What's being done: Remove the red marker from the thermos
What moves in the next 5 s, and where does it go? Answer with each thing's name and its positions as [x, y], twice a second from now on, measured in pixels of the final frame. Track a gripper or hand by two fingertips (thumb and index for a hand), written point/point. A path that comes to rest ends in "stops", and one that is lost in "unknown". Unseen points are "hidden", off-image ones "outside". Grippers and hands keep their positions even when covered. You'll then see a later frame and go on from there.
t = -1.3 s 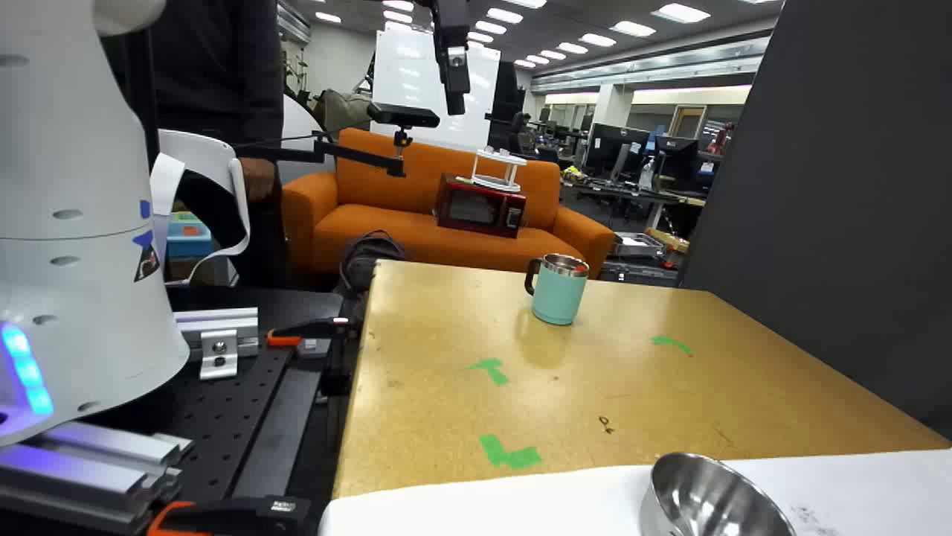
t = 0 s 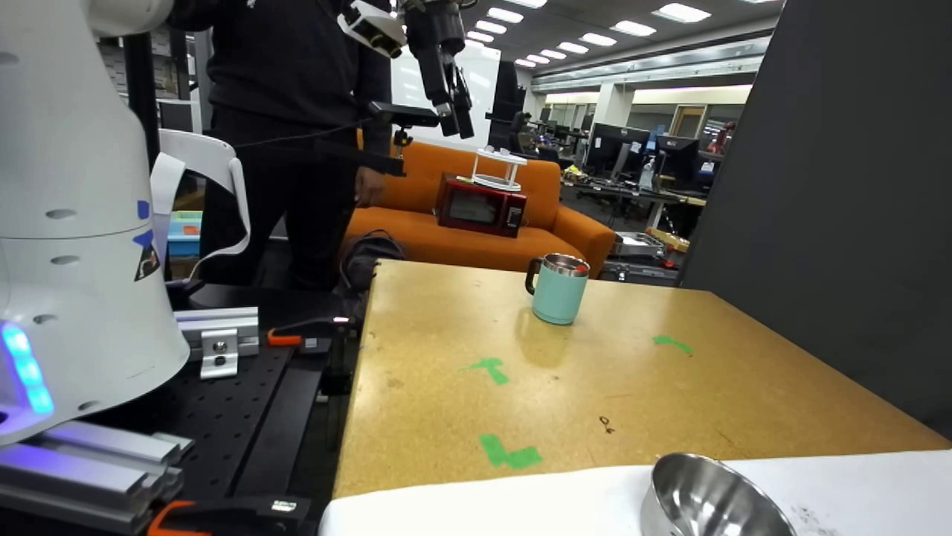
human hand on the right: [360, 199]/[366, 207] [357, 199]/[363, 207] [354, 199]/[361, 207] [350, 199]/[358, 207] [348, 198]/[355, 206] [353, 199]/[359, 207] [355, 199]/[361, 207] [357, 199]/[363, 207] [338, 198]/[344, 206] [314, 197]/[320, 204] [290, 192]/[294, 200]
gripper: [456, 134]/[468, 136] [493, 150]/[515, 150] [513, 170]/[532, 168] [513, 169]/[532, 167] [507, 182]/[533, 178] [521, 185]/[545, 178] [527, 222]/[549, 215] [535, 227]/[560, 222] [553, 210]/[579, 209] [562, 227]/[584, 227] [561, 226]/[584, 226]

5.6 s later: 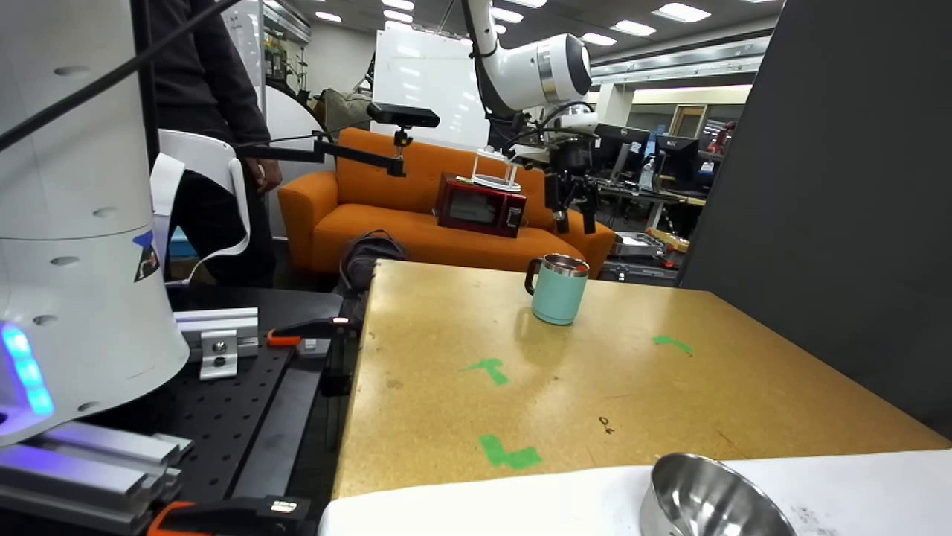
gripper: [565, 233]/[589, 233] [562, 251]/[580, 251] [561, 253]/[578, 253] [556, 249]/[571, 248] [556, 249]/[571, 248] [554, 249]/[570, 248] [554, 246]/[575, 244] [571, 226]/[595, 224] [570, 228]/[594, 225] [570, 228]/[594, 225] [564, 231]/[587, 228]

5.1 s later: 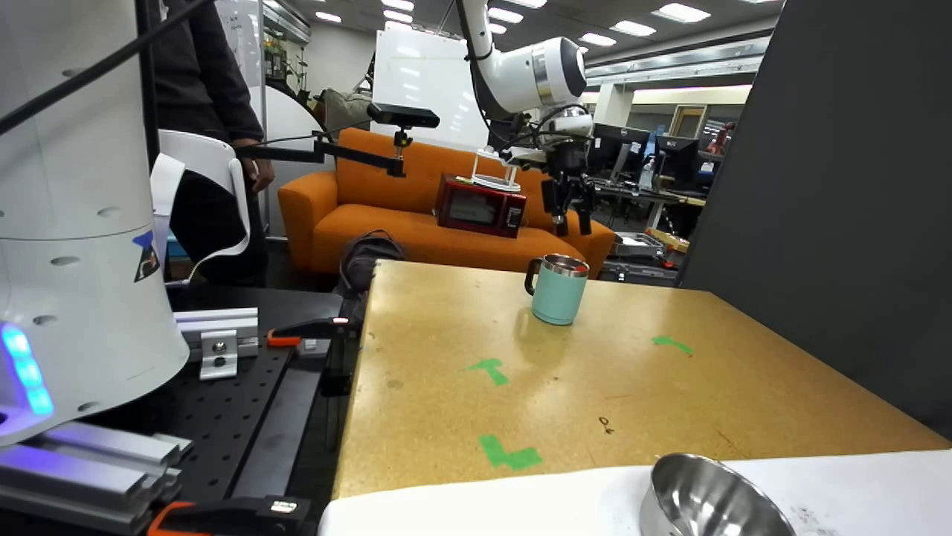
red marker: hidden hidden hidden hidden [559, 290] [559, 290] [560, 290] [567, 294] [595, 305] [607, 274] [620, 242]
teal thermos mug: [558, 289] [558, 289] [558, 289] [558, 290] [558, 290] [558, 290] [558, 290] [563, 294] [587, 309] [585, 305] [583, 301]
gripper: [565, 235]/[585, 233] [565, 247]/[583, 246] [563, 265]/[577, 265] [560, 266]/[576, 265] [559, 269]/[575, 267] [562, 270]/[572, 269] [567, 270]/[567, 270] [568, 282]/[578, 281] [598, 299]/[606, 298] [598, 284]/[603, 284] [612, 251]/[617, 250]

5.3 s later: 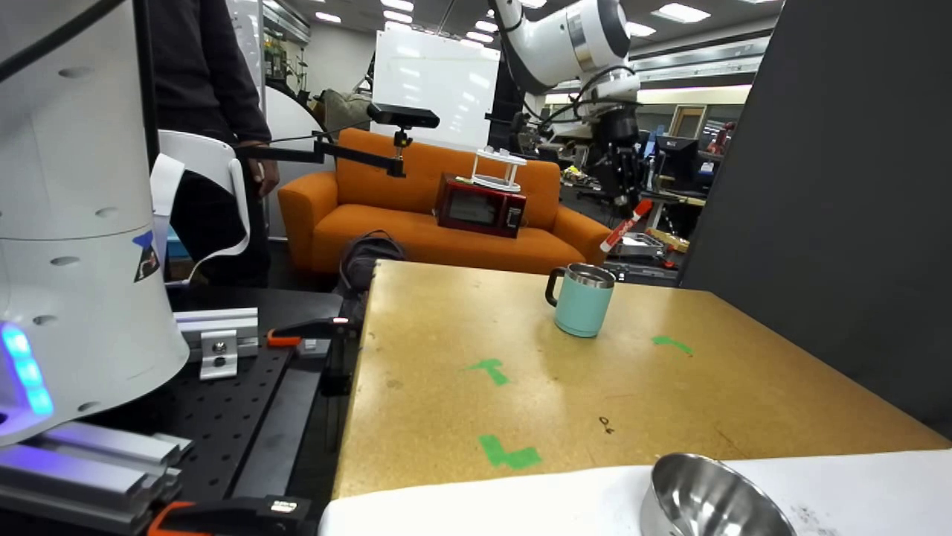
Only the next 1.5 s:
red marker: [626, 225] [656, 206] [599, 301] [561, 347]
gripper: [629, 218]/[635, 217] [665, 194]/[673, 195] [601, 299]/[611, 301] [562, 347]/[573, 348]

